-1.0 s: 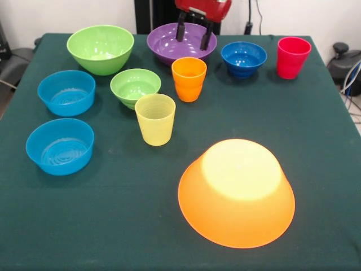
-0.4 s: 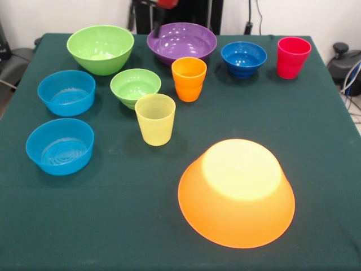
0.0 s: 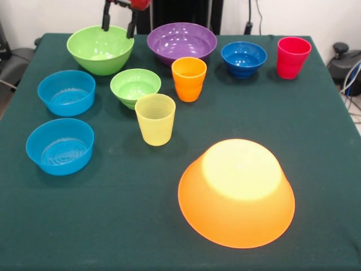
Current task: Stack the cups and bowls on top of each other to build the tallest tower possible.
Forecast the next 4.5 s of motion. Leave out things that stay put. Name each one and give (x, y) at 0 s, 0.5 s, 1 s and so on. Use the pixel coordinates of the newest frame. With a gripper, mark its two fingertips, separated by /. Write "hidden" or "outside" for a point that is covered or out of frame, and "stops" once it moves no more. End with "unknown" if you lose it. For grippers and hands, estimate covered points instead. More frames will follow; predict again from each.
large green bowl: (100, 50) (100, 50) (100, 50) (100, 49) (97, 49) (89, 47) (82, 46) (88, 32) (105, 21) (110, 21)
gripper: (129, 37)/(111, 31) (135, 45)/(118, 41) (145, 52)/(128, 49) (134, 57)/(117, 54) (128, 58)/(111, 55) (124, 58)/(114, 56) (113, 51)/(113, 51) (122, 36)/(122, 36) (142, 25)/(142, 25) (150, 26)/(150, 26)

